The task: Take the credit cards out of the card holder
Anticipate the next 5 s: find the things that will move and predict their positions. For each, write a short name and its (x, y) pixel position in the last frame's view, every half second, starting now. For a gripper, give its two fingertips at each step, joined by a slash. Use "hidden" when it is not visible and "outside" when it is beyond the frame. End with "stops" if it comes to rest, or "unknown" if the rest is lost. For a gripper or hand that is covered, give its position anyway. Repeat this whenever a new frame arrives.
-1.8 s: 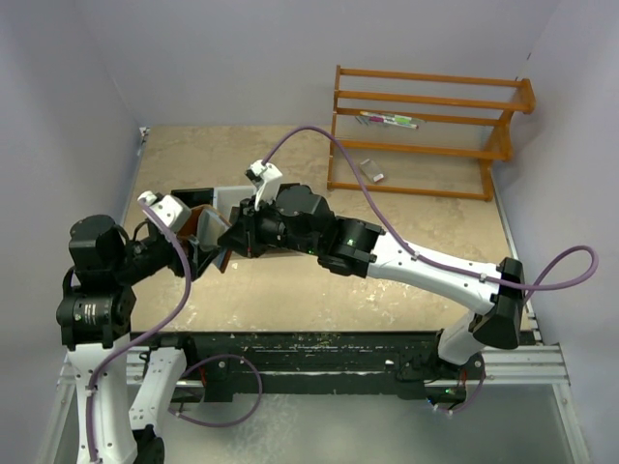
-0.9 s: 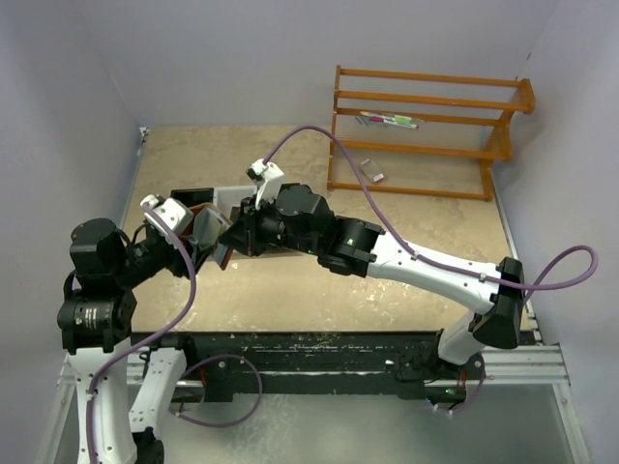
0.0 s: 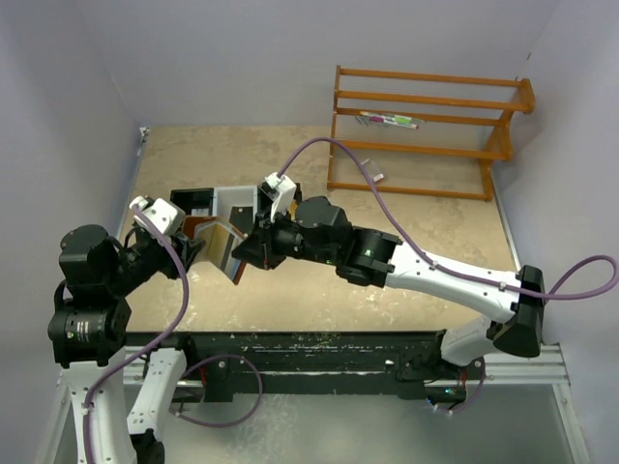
brown leather card holder: (216, 246) (218, 252) (231, 255) (241, 256) (245, 258) (247, 260) (248, 256) (253, 245) stops
gold credit card: (205, 242) (202, 248) (213, 251) (222, 253) (224, 257) (226, 259) (228, 254) (232, 240) (236, 234) stops
gold card with black stripe: (223, 249) (224, 254) (241, 258) (254, 261) (258, 262) (260, 265) (261, 260) (264, 250) stops
robot's left gripper: (187, 227)/(204, 239) (197, 230)/(209, 239) (221, 241)/(223, 244) (233, 240)/(234, 242) (234, 237)/(237, 245) (234, 240)/(238, 252) (233, 241)/(239, 260) (236, 238)/(238, 247) (238, 240)/(239, 241) (239, 234)/(239, 242) (239, 240)/(239, 242)
robot's right gripper: (233, 251)/(235, 250) (236, 259)/(238, 257) (256, 255)/(257, 253) (258, 263)/(260, 247) (260, 262)/(260, 260) (262, 266)/(262, 265) (263, 261)/(263, 260) (267, 248)/(267, 246) (271, 247)/(271, 246) (270, 248)/(270, 247) (268, 252)/(266, 247)

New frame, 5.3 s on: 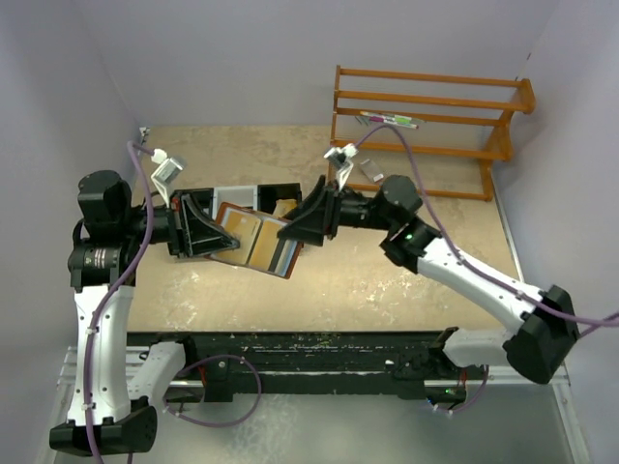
brown leather card holder: (254, 240) (248, 227) (246, 224) (246, 226) (248, 229) (248, 233) (248, 234) (239, 227) (208, 209) (211, 216) (216, 224)
gold credit card: (236, 236) (232, 225) (231, 224) (234, 226) (237, 230) (243, 235) (253, 239) (264, 233) (284, 213) stops
gold card with black stripe: (267, 246) (261, 231) (261, 228) (262, 230) (262, 235) (262, 241) (261, 243) (251, 236) (219, 214) (221, 221) (225, 229)
robot's left gripper: (239, 238)/(239, 240) (231, 221)/(233, 222) (236, 226)/(237, 227) (238, 228)/(238, 230) (238, 231)/(238, 232) (238, 232)/(238, 234) (237, 234)/(237, 236) (235, 223)/(235, 225) (198, 209)/(200, 211) (202, 225)/(204, 227) (203, 226)/(206, 228)
robot's right gripper: (277, 233)/(278, 221) (289, 212)/(291, 198) (256, 238)/(256, 232) (252, 235)/(250, 230) (247, 232)/(247, 232) (253, 237)/(253, 237) (262, 243)/(262, 243) (279, 240)/(279, 240) (293, 217)/(293, 217) (290, 212)/(290, 212) (290, 212)/(291, 212)

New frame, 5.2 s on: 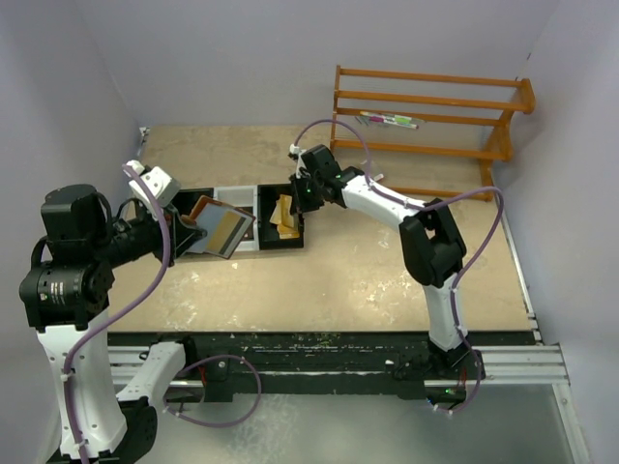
brown leather card holder: (218, 227) (223, 233) (231, 240) (235, 250) (240, 258) (243, 252) (243, 235) (239, 228) (234, 227) (232, 220) (229, 222)
gold card with black stripe: (227, 232) (233, 238) (240, 246) (244, 258) (247, 268) (250, 266) (246, 252) (238, 241) (233, 233) (232, 230) (227, 235)
robot's left gripper: (204, 227)/(206, 229) (205, 226)/(207, 229) (213, 232)/(215, 235) (222, 248)/(223, 251) (223, 252)/(224, 255) (219, 243)/(232, 277) (232, 243)/(237, 264) (236, 255)/(236, 258) (230, 237)/(231, 238) (229, 244)/(230, 246) (216, 225)/(231, 248)
robot's right gripper: (292, 212)/(293, 212) (290, 206)/(299, 204) (273, 184)/(292, 162) (236, 252)/(234, 213) (228, 251)/(228, 251) (235, 241)/(235, 240) (252, 216)/(252, 216) (241, 212)/(241, 212) (240, 216)/(251, 199) (240, 200)/(247, 187) (238, 196)/(238, 195)

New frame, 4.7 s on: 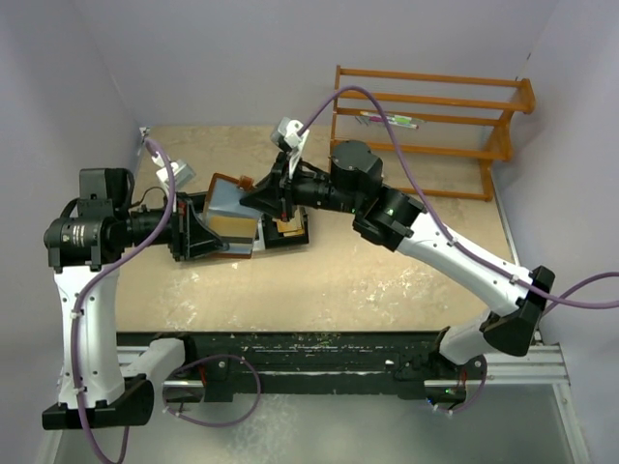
brown leather card holder: (232, 217) (227, 225) (231, 210) (233, 209) (231, 211) (224, 211) (219, 216) (231, 221) (238, 225) stops
gold card with black stripe: (232, 230) (224, 239) (227, 223) (229, 221) (226, 219) (218, 213) (212, 219) (224, 225) (230, 233) stops
robot's left gripper: (228, 243)/(229, 244) (214, 234)/(231, 264) (224, 219)/(234, 236) (231, 229)/(234, 240) (232, 230)/(233, 233) (215, 224)/(218, 226) (205, 230)/(209, 231) (221, 235)/(223, 238) (229, 243)/(230, 247) stops
robot's right gripper: (241, 197)/(242, 196) (241, 206)/(241, 206) (259, 195)/(259, 195) (255, 202)/(255, 202) (261, 210)/(261, 209) (264, 194)/(275, 190) (231, 221)/(240, 207) (238, 231)/(243, 221) (245, 237)/(247, 228) (243, 234)/(243, 231) (243, 231)/(243, 231)

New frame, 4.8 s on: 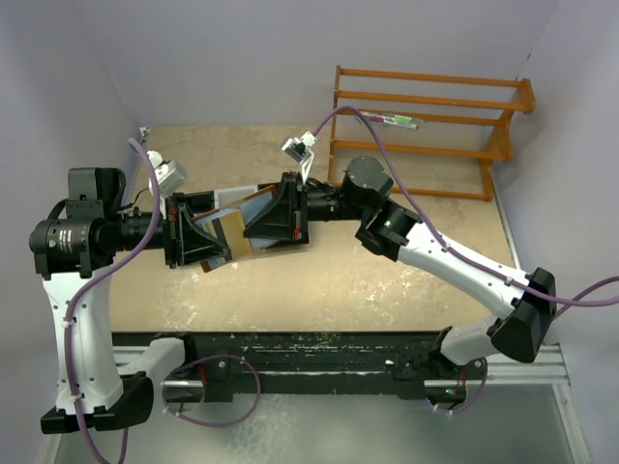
brown leather card holder: (240, 227) (241, 228) (242, 229) (242, 229) (242, 229) (242, 229) (242, 230) (242, 230) (214, 212) (205, 216) (210, 223)
gold card with black stripe: (232, 236) (235, 236) (237, 236) (238, 236) (238, 235) (238, 235) (241, 234) (256, 226) (289, 205) (293, 196) (290, 210)
robot's left gripper: (230, 246)/(231, 249) (232, 248)/(233, 254) (233, 248)/(234, 250) (233, 248)/(234, 250) (233, 247)/(233, 249) (232, 246)/(233, 248) (232, 247)/(233, 250) (231, 245)/(232, 249) (206, 227)/(209, 229) (185, 228)/(188, 230) (193, 238)/(196, 241)
robot's right gripper: (243, 233)/(243, 231) (246, 231)/(246, 231) (256, 230)/(256, 230) (257, 228)/(257, 225) (253, 229)/(252, 225) (246, 228)/(246, 226) (249, 228)/(249, 228) (268, 219)/(268, 219) (300, 201)/(300, 201) (298, 186)/(298, 186) (289, 205)/(289, 205)

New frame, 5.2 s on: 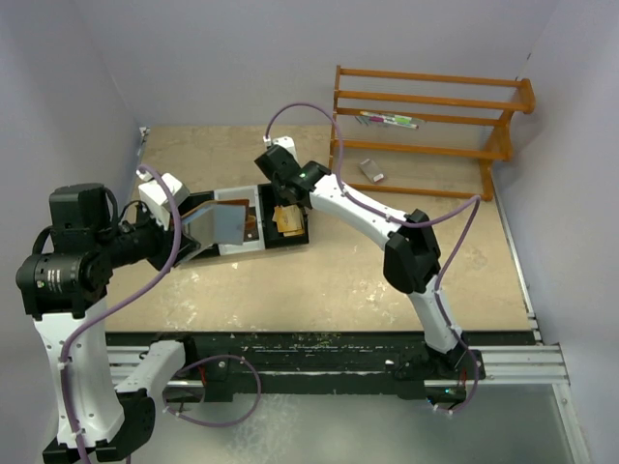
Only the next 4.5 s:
brown leather card holder: (213, 226) (219, 232) (221, 234) (224, 235) (228, 235) (229, 235) (230, 234) (236, 234) (252, 248) (253, 251)
robot's left gripper: (197, 240)/(200, 242) (204, 246)/(207, 249) (206, 248)/(208, 251) (211, 247)/(213, 250) (217, 244)/(218, 247) (218, 243)/(219, 246) (218, 243)/(220, 246) (225, 243)/(227, 246) (231, 240)/(232, 257) (232, 241)/(232, 262)
robot's right gripper: (289, 197)/(290, 196) (287, 208)/(287, 208) (268, 200)/(283, 197) (260, 190)/(287, 182) (267, 209)/(283, 189) (270, 216)/(275, 182) (249, 235)/(258, 209) (255, 230)/(255, 229) (274, 251)/(273, 249) (274, 252)/(274, 251)

